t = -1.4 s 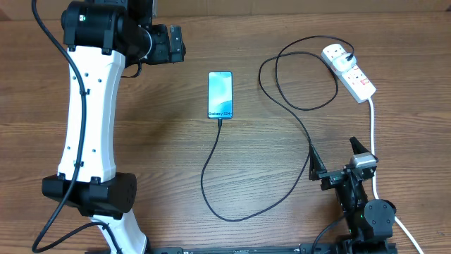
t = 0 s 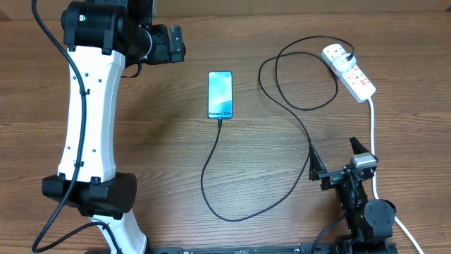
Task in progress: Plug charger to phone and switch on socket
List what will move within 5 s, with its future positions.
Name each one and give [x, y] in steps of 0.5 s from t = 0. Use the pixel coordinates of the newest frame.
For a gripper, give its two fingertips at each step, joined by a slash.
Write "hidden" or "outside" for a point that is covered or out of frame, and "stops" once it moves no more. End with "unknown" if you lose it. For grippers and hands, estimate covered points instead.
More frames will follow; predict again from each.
robot's left gripper: [142, 58]/[181, 52] [141, 59]/[181, 52] [133, 92]/[173, 87] [127, 128]/[167, 124] [130, 159]/[169, 157] [142, 162]/[177, 161] [142, 152]/[177, 155] [124, 144]/[162, 146] [112, 147]/[150, 144] [107, 152]/[145, 148] [111, 151]/[150, 148]

